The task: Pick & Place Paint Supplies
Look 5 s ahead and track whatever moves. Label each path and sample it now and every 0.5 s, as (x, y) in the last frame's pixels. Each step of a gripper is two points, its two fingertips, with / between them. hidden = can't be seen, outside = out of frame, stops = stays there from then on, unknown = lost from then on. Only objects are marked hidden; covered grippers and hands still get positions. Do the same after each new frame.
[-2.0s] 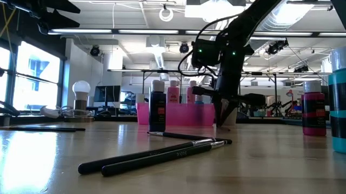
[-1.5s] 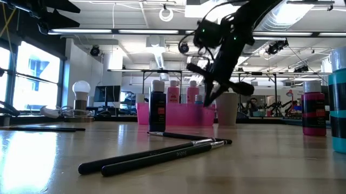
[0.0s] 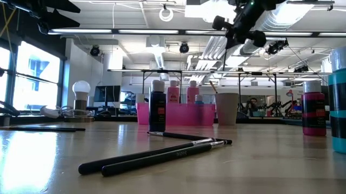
thin black paintbrush: (225, 58) (225, 67) (226, 75) (226, 83) (224, 87) (223, 91) hidden hidden hidden hidden hidden
robot's right gripper: (227, 48)/(227, 48) (227, 62)/(227, 62) (226, 70)/(226, 70) (227, 71)/(227, 71) (226, 77)/(226, 77) (223, 80)/(223, 80) (219, 78)/(224, 78) (214, 41)/(219, 42) (212, 22)/(217, 24) (208, 20)/(212, 23) (191, 6)/(193, 11)

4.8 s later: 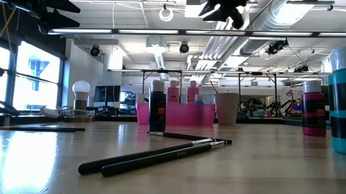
robot's left gripper: (81, 26)/(81, 13) (81, 26)/(81, 13) (81, 26)/(81, 13) (81, 26)/(81, 13) (81, 26)/(81, 13) (80, 29)/(81, 16) (80, 29)/(81, 16) (80, 29)/(81, 16) (79, 30)/(80, 17) (77, 33)/(78, 20) (77, 33)/(78, 20)
robot's right gripper: (198, 14)/(202, 18) (189, 5)/(191, 13) (201, 18)/(205, 26) (251, 48)/(258, 53) (290, 62)/(299, 63) (297, 73)/(306, 73) (301, 81)/(310, 80) (297, 81)/(312, 80) (296, 81)/(308, 81) (297, 81)/(307, 81) (304, 91)/(314, 91)

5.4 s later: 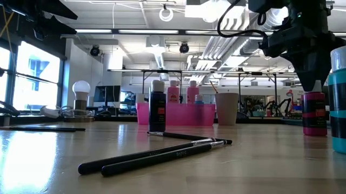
robot's right gripper: (309, 92)/(318, 91) (307, 92)/(314, 92) (307, 92)/(314, 92) (310, 92)/(316, 92) (308, 92)/(316, 92) (308, 92)/(316, 92) (301, 91)/(308, 92) (310, 91)/(316, 91) (307, 92)/(313, 92) stops

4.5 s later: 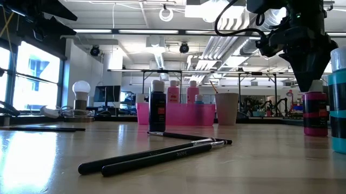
robot's right gripper: (305, 92)/(312, 92) (304, 92)/(311, 92) (305, 92)/(311, 92) (311, 91)/(311, 92) (305, 91)/(306, 92) (309, 92)/(309, 92) (319, 90)/(318, 92) (314, 91)/(314, 92) (316, 91)/(315, 92) stops

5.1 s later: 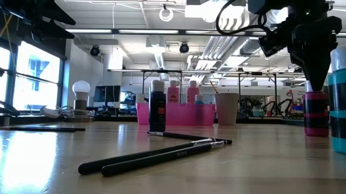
magenta paint bottle with black bands: (316, 109) (307, 109) (292, 103) (255, 79) (218, 57) (187, 55) (178, 73) hidden hidden hidden hidden
robot's right gripper: (317, 91)/(316, 92) (311, 91)/(311, 92) (298, 90)/(299, 92) (266, 69)/(268, 73) (221, 36)/(225, 41) (187, 44)/(191, 48) (181, 62)/(185, 64) (181, 76)/(185, 77) (182, 78)/(182, 78) (178, 34)/(178, 34) (178, 32)/(178, 32)

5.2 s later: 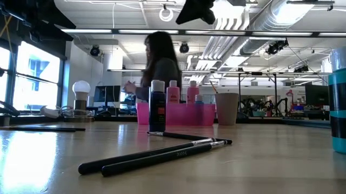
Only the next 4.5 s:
robot's left gripper: (74, 40)/(76, 30) (77, 34)/(81, 22) (78, 33)/(83, 20) (99, 42)/(105, 34) (125, 44)/(133, 35) (133, 60)/(143, 51) (136, 65)/(146, 55) (147, 68)/(156, 59) (152, 70)/(162, 69) (160, 77)/(172, 75)
robot's right gripper: (178, 22)/(178, 22) (189, 6)/(190, 7) outside (208, 16)/(208, 16) (215, 11)/(215, 11) (222, 24)/(222, 24) (224, 28)/(224, 28) (224, 28)/(224, 28) (224, 30)/(224, 30) (225, 32)/(225, 32)

